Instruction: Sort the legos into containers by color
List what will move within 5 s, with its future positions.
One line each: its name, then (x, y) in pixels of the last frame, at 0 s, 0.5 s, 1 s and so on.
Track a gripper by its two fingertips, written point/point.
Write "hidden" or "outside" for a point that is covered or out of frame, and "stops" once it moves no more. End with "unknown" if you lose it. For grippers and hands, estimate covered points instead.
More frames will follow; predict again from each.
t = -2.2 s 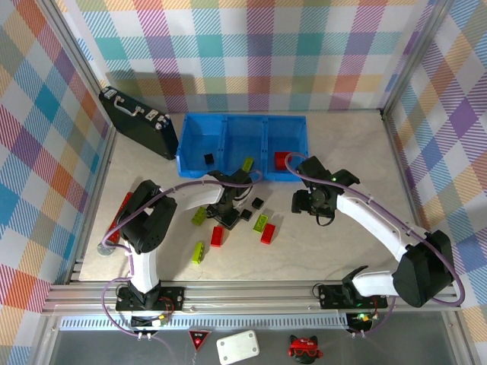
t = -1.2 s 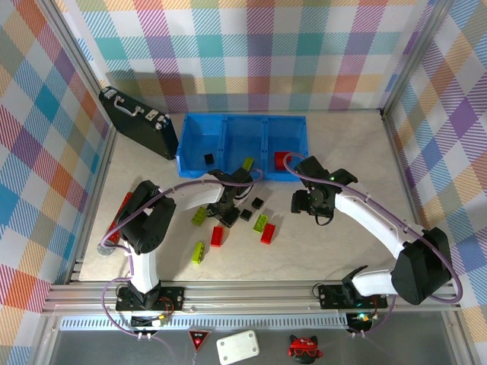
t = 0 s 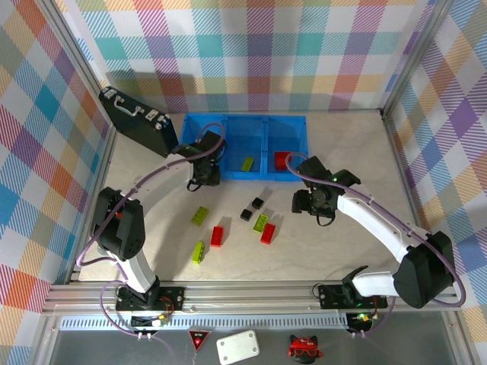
robot's left gripper: (201, 178)/(210, 179) (195, 156)/(204, 157) (195, 162)/(203, 162) (196, 165)/(206, 165) (193, 157)/(204, 156) (184, 169)/(196, 168) (175, 187)/(188, 188) (173, 193)/(186, 193) (175, 189)/(187, 190) stops
robot's right gripper: (299, 208)/(320, 210) (301, 208)/(322, 211) (304, 210)/(325, 213) (304, 210)/(326, 213) (300, 211)/(321, 213) (289, 211)/(310, 212) (274, 215)/(293, 209) (260, 219)/(273, 206) (253, 226)/(265, 209) (255, 232)/(265, 215) (256, 232)/(264, 219)

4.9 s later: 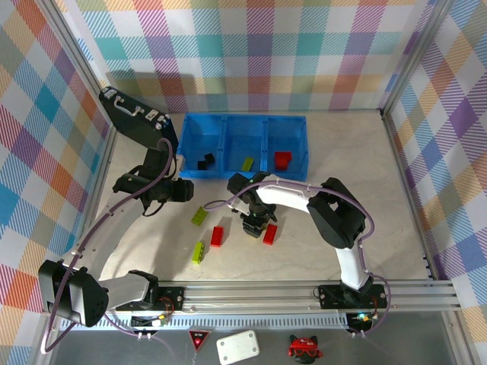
lime green lego brick: hidden hidden (259, 223) (259, 222) (260, 221) hidden hidden hidden (246, 161) (242, 162) (238, 163)
robot's right gripper: (256, 233)/(265, 218) (257, 231)/(264, 220) (258, 226)/(263, 219) (261, 225)/(265, 218) (262, 224)/(266, 218) (264, 218)/(268, 213) (255, 201)/(259, 196) (249, 167)/(255, 164) (241, 161)/(248, 160) (234, 161)/(244, 161) (228, 156)/(240, 155)

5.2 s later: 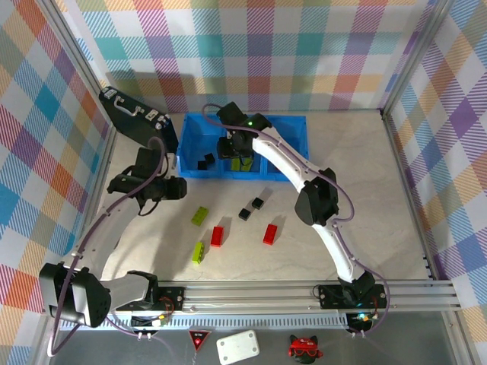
small black lego brick: (244, 214) (244, 214) (244, 214) (244, 214) (244, 214) (244, 214) (244, 214) (244, 214) (244, 214) (242, 213) (232, 197)
robot's left gripper: (170, 188)/(182, 188) (164, 189)/(175, 188) (164, 190)/(175, 189) (170, 192)/(181, 191) (184, 203)/(195, 203) (199, 206)/(212, 205) (219, 216)/(232, 218) (236, 206)/(251, 211) (238, 211)/(249, 216) (239, 209)/(246, 212) (230, 192)/(237, 195)
robot's right gripper: (224, 155)/(236, 153) (223, 156)/(236, 155) (222, 164)/(235, 161) (218, 172)/(231, 168) (226, 176)/(240, 172) (236, 177)/(250, 173) (266, 188)/(281, 186) (274, 185)/(289, 185) (286, 185)/(301, 186) stops

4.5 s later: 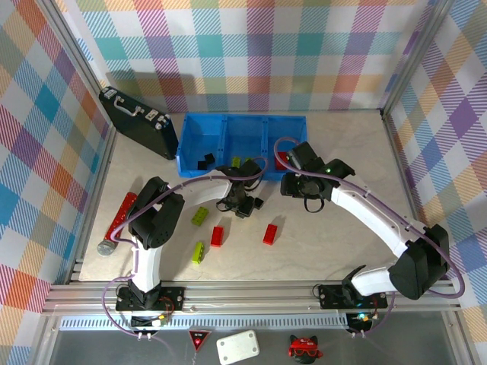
small black lego brick: (242, 213) (232, 197) hidden (196, 153) (196, 152) hidden hidden hidden hidden hidden hidden
robot's left gripper: (239, 209)/(246, 212) (229, 192)/(237, 194) (201, 170)/(209, 170) (191, 151)/(199, 150) (191, 147)/(204, 145) (191, 147)/(204, 145) (200, 168)/(214, 167) (205, 166)/(219, 166) (199, 178)/(214, 178) (196, 185)/(210, 185) (193, 196)/(207, 196)
robot's right gripper: (287, 187)/(302, 189) (286, 187)/(300, 189) (285, 188)/(300, 189) (285, 188)/(299, 190) (282, 183)/(296, 185) (275, 182)/(289, 183) (277, 182)/(291, 183) (283, 179)/(297, 181) (280, 172)/(294, 174) (275, 169)/(289, 171) (270, 193)/(283, 194)

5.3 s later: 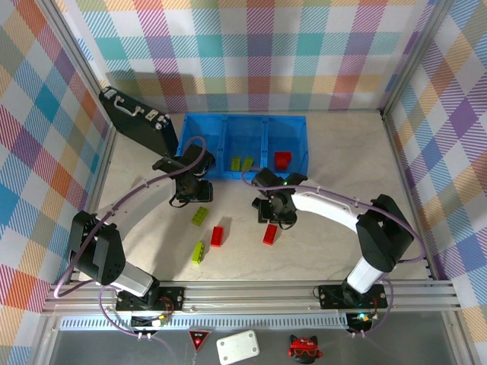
red lego brick: (270, 234) (270, 234) (271, 232) (276, 206) (283, 165) (279, 157) (272, 158) stops
robot's left gripper: (192, 197)/(206, 197) (191, 196)/(206, 195) (190, 195)/(204, 194) (194, 194)/(207, 192) (195, 191)/(208, 190) (191, 190)/(205, 188) (189, 192)/(203, 190) (190, 200)/(203, 199) (190, 209)/(205, 209) (192, 214)/(206, 215) (195, 213)/(205, 214)
robot's right gripper: (265, 219)/(281, 220) (263, 230)/(276, 233) (267, 232)/(275, 234) (271, 202)/(280, 203) (281, 157)/(289, 158) (271, 150)/(279, 151) (270, 153)/(281, 155) (278, 151)/(289, 153) (284, 169)/(295, 172) (287, 171)/(298, 174) (287, 171)/(298, 174)

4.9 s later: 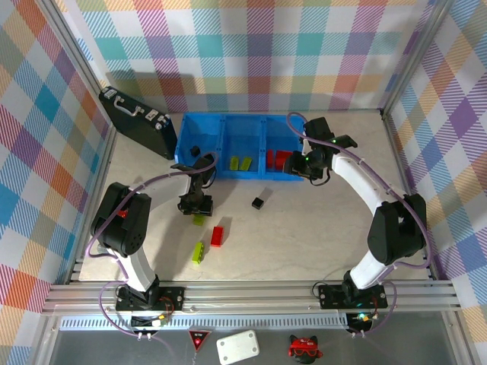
lime green lego brick: (199, 217) (202, 214) (214, 188) (236, 158) (251, 159) (256, 163) (256, 163) (256, 163) hidden (256, 163) (256, 163)
robot's left gripper: (195, 214)/(205, 214) (197, 214)/(205, 215) (211, 183)/(218, 183) (234, 152)/(242, 151) (249, 156)/(256, 155) (249, 158)/(260, 156) (236, 148)/(249, 147) (213, 191)/(226, 191) (183, 210)/(197, 209) (154, 204)/(167, 200) (150, 198)/(162, 192)
robot's right gripper: (287, 171)/(298, 174) (287, 171)/(299, 174) (290, 170)/(301, 173) (294, 170)/(306, 173) (295, 171)/(307, 174) (296, 171)/(307, 174) (286, 177)/(298, 179) (274, 187)/(285, 188) (246, 209)/(258, 209) (217, 225)/(231, 224) (211, 228)/(224, 229)

